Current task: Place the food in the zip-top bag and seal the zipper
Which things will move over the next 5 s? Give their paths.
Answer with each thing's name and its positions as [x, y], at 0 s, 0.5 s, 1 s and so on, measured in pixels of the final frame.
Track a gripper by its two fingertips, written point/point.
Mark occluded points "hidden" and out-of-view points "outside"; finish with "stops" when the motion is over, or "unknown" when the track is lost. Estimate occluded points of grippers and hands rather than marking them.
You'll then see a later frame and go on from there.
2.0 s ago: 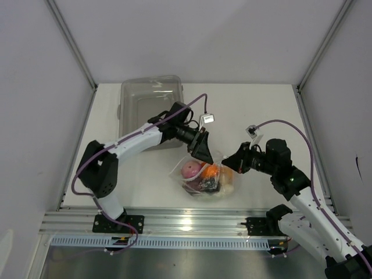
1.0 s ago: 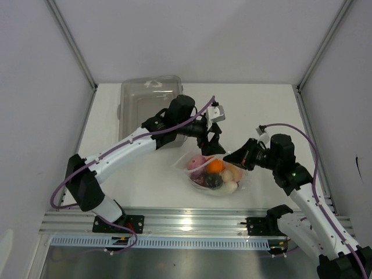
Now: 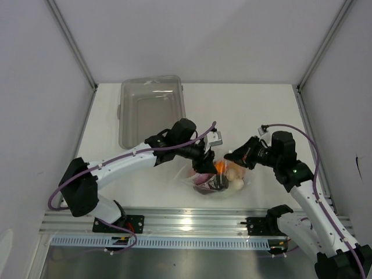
clear zip-top bag of toy food: [215, 176] [217, 180] [215, 187] [213, 187] [211, 186] [211, 183] [212, 179] [211, 181] stops
robot's left gripper: [216, 164]/[217, 172] [218, 174]/[218, 174] [217, 178]/[217, 178] [215, 174]/[215, 174] [213, 175]/[213, 175] [209, 157]/[212, 174] [201, 140]/[212, 159] [219, 145]/[225, 167] [228, 158]/[228, 178] [222, 170]/[222, 174] [220, 172]/[220, 172]
robot's right gripper: [225, 156]/[225, 156] [228, 156]/[232, 158] [225, 162]/[226, 162] [220, 165]/[222, 163] [218, 163]/[220, 162] [221, 161]/[223, 161] [229, 158]/[230, 158] [228, 160]/[229, 161] [227, 160]/[228, 160] [227, 161]/[228, 161] [229, 164]/[232, 164]

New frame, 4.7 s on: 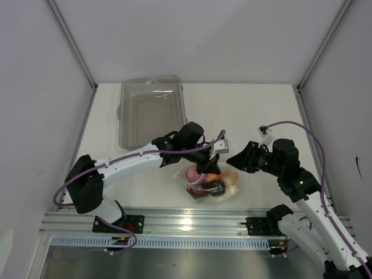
robot's left gripper: [220, 173]/[220, 173] [220, 170]/[220, 170] [220, 172]/[220, 172] [220, 166]/[220, 179] [228, 152]/[231, 174] [224, 152]/[228, 170] [221, 160]/[221, 164] [219, 164]/[219, 164] [218, 171]/[218, 171] [218, 161]/[219, 173] [223, 145]/[228, 159]
robot's right gripper: [227, 160]/[230, 161] [230, 166]/[235, 165] [226, 167]/[231, 167] [226, 167]/[226, 167] [225, 166]/[225, 166] [225, 167]/[225, 167] [226, 168]/[226, 168] [229, 167]/[230, 167] [230, 163]/[231, 163] [226, 162]/[226, 162] [224, 164]/[224, 164]

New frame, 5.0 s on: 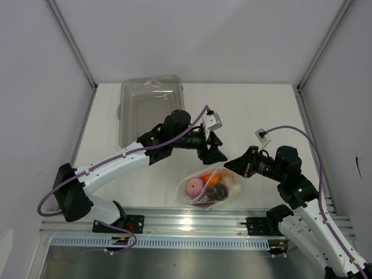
robot's left gripper: [223, 145]/[228, 159] [223, 148]/[229, 162] [224, 154]/[225, 158] [224, 155]/[227, 165] [222, 156]/[225, 168] [224, 160]/[225, 167] [225, 163]/[226, 167] [225, 164]/[225, 164] stops

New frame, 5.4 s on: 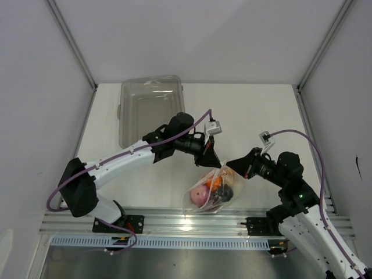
clear zip-top bag of toy food: [213, 188] [212, 192] [212, 191] [210, 191] [210, 190] [209, 188] [214, 183] [217, 179] [218, 178] [216, 180] [213, 182]
robot's left gripper: [221, 166]/[221, 166] [218, 170]/[218, 170] [221, 166]/[221, 166] [219, 165]/[219, 165] [218, 165]/[218, 165] [218, 163]/[218, 163] [218, 164]/[218, 164] [215, 167]/[215, 167] [210, 169]/[210, 169] [205, 173]/[205, 173] [202, 177]/[202, 177]
robot's right gripper: [227, 162]/[227, 162] [225, 165]/[226, 164] [221, 168]/[224, 165] [218, 172]/[222, 169] [215, 170]/[217, 169] [219, 164]/[219, 164] [225, 159]/[225, 159] [231, 156]/[231, 156] [234, 155]/[234, 155] [230, 156]/[231, 157] [225, 140]/[235, 138]

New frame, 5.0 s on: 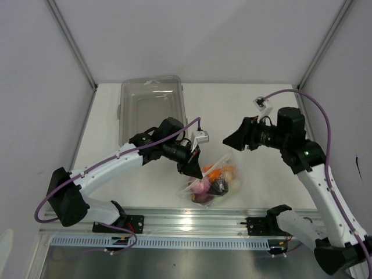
clear zip-top bag of toy food: [213, 182] [211, 185] [209, 188] [208, 191] [206, 193] stops
robot's left gripper: [202, 177]/[202, 177] [203, 178]/[203, 178] [203, 179]/[203, 179] [200, 183]/[200, 183] [199, 184]/[199, 184] [199, 182]/[199, 182] [198, 181]/[198, 181] [198, 181]/[198, 181] [198, 181]/[198, 181] [198, 181]/[198, 181] [193, 177]/[193, 177]
robot's right gripper: [223, 141]/[232, 139] [211, 161]/[214, 160] [209, 172]/[214, 169] [206, 169]/[213, 164] [205, 170]/[209, 166] [205, 178]/[208, 175] [205, 183]/[207, 180] [202, 179]/[205, 176] [203, 180]/[204, 180] [204, 181]/[204, 181] [209, 177]/[209, 177]

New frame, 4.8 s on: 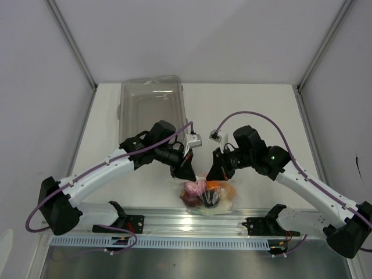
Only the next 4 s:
clear zip-top bag of toy food: [208, 195] [208, 192] [210, 192] [210, 191] [217, 178] [225, 160] [235, 137] [237, 131] [237, 131]
robot's left gripper: [196, 179]/[196, 179] [187, 176]/[187, 176] [175, 173]/[175, 173] [160, 163]/[175, 175] [153, 145]/[172, 155] [160, 145]/[177, 156] [166, 155]/[180, 167] [169, 157]/[183, 169] [171, 161]/[185, 171]
robot's right gripper: [207, 178]/[207, 178] [211, 177]/[211, 177] [212, 177]/[212, 177] [213, 177]/[213, 177] [223, 162]/[223, 162] [232, 137]/[232, 137] [255, 118]/[255, 118] [252, 115]/[264, 122] [261, 120]/[278, 131]

